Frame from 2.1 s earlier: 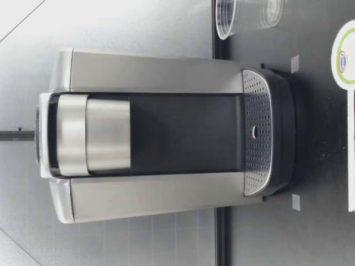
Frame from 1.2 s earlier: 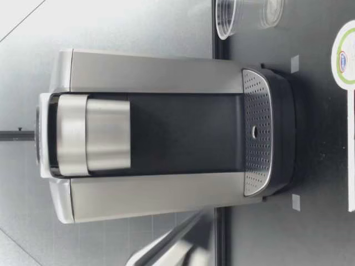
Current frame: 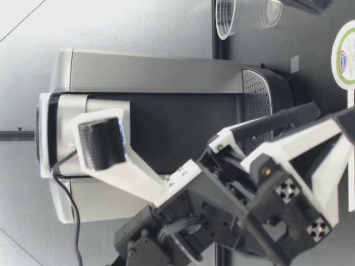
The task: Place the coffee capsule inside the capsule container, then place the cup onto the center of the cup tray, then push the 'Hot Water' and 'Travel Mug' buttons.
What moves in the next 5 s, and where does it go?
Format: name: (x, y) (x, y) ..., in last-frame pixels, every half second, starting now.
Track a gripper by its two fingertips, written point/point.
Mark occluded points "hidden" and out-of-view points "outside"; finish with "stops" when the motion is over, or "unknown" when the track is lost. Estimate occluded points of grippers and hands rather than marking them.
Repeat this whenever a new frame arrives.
white coffee capsule: (348, 55) (348, 55) (348, 55) (348, 57) (349, 60) (349, 64) (325, 93) (301, 116) (287, 123) (274, 129) (261, 128)
silver coffee machine lid: (63, 135) (63, 135) (63, 135) (63, 135) (63, 135) (63, 135) (63, 135) (62, 135) (60, 135) (54, 135) (35, 135)
left gripper: (354, 109)/(317, 109) (354, 78)/(334, 79) (354, 60)/(345, 64) (354, 57)/(348, 63) (354, 55)/(351, 60) (354, 57)/(352, 60) (328, 88)/(313, 87) (302, 112)/(278, 107) (287, 119)/(266, 113) (272, 125)/(253, 117) (256, 125)/(239, 116)
right gripper: (329, 3)/(319, 12) (342, 10)/(332, 19) (348, 12)/(338, 21) (351, 18)/(341, 27) (351, 24)/(341, 32) (324, 23)/(314, 31) (191, 50)/(183, 52) (96, 80)/(91, 78) (67, 98)/(62, 96) (40, 113)/(35, 110) (18, 113)/(16, 110)

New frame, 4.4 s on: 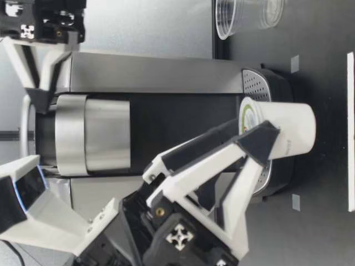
white coffee capsule: (277, 129) (264, 128) (251, 127) (163, 131) (38, 143) (16, 143) (27, 140) (37, 136) (45, 135) (49, 135) (52, 136)
silver coffee machine lid: (58, 135) (39, 135) (20, 135) (14, 135) stops
left gripper: (275, 125)/(255, 117) (259, 125)/(242, 116) (244, 124)/(229, 115) (156, 136)/(140, 124) (41, 147)/(20, 133) (19, 142)/(2, 132) (30, 139)/(13, 130) (42, 135)/(23, 127) (54, 134)/(34, 127) (59, 135)/(38, 126) (54, 141)/(28, 133)
right gripper: (44, 112)/(39, 110) (22, 113)/(20, 110) (0, 114)/(0, 110) (3, 115)/(0, 112) outside outside outside outside outside outside outside

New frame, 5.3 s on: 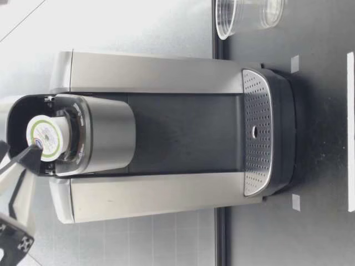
white coffee capsule: (50, 137) (50, 137) (50, 137) (55, 137) (68, 135) (68, 135) (68, 135) (68, 135) (72, 135) (79, 135) hidden
silver coffee machine lid: (14, 135) (14, 135) (14, 135) (15, 135) (18, 135) (18, 135) (18, 135) (18, 135) (22, 135) (35, 135) (53, 135)
left gripper: (39, 147)/(7, 144) (34, 139)/(8, 137) (34, 133)/(15, 132) (49, 134)/(39, 132) (46, 139)/(37, 137) (70, 175)/(63, 172) (105, 221)/(98, 218) (118, 231)/(109, 227) (126, 238)/(116, 233) (124, 236)/(113, 231) (121, 233)/(109, 228)
right gripper: outside outside outside outside outside (67, 21)/(62, 20) (113, 29)/(107, 29) (54, 74)/(49, 73) (13, 106)/(8, 104) (7, 110)/(2, 107) (9, 104)/(4, 102)

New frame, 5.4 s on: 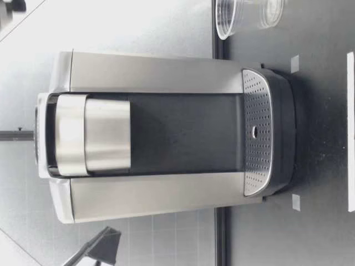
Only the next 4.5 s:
clear plastic cup: (249, 10) (249, 10) (249, 10) (245, 13) (240, 16) (235, 20) (227, 75) (221, 121) (221, 125) (226, 125)
left gripper: (120, 233)/(109, 227) (120, 232)/(109, 226) (136, 229)/(125, 223) (141, 228)/(129, 222) (142, 227)/(130, 221) (143, 227)/(131, 221) (146, 229)/(135, 223) (149, 231)/(138, 224) stops
right gripper: outside outside outside outside outside outside outside (202, 92)/(206, 88) (204, 97)/(207, 93) (199, 102)/(207, 95)

